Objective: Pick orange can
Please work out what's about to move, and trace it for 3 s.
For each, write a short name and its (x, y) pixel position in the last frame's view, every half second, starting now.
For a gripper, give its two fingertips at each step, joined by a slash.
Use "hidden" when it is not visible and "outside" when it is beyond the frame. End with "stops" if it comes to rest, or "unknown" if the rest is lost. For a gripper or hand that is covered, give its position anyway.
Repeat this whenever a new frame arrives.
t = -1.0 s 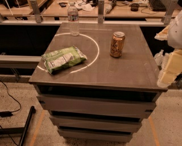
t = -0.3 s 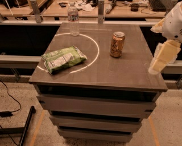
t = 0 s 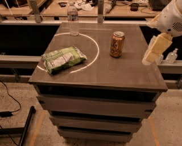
orange soda can: (117, 45) (117, 45) (117, 45) (117, 45) (117, 45) (116, 44) (116, 40)
robot gripper: (145, 63)/(148, 48) (127, 54)/(131, 42) (114, 51)/(119, 40) (112, 51)/(116, 41) (112, 47)/(115, 41) (112, 45)/(115, 40) (113, 41)/(115, 36)

